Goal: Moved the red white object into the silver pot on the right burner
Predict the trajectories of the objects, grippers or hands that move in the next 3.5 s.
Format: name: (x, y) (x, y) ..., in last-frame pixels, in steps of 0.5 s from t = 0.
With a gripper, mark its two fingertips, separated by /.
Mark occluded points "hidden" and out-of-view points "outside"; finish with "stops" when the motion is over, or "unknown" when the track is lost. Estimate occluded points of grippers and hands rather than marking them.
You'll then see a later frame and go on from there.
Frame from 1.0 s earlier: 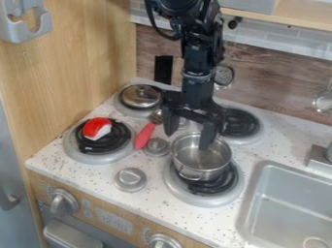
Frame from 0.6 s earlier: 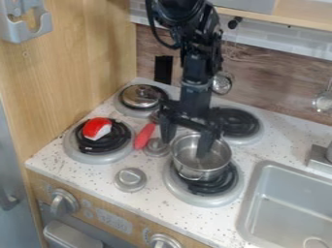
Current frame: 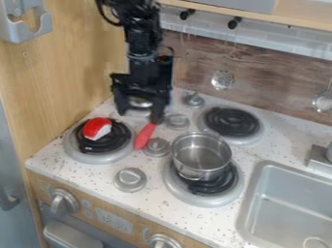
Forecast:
red and white toy sushi: (97, 128) (97, 128) (97, 129) (98, 129) (95, 127) (99, 126) (141, 131) (182, 137)
black robot gripper: (121, 115)/(156, 124) (97, 111)/(128, 117) (90, 118)/(120, 126) (86, 127)/(116, 136) (82, 127)/(109, 136) (88, 126)/(112, 135) (130, 132)/(154, 141) (173, 138)/(196, 146)

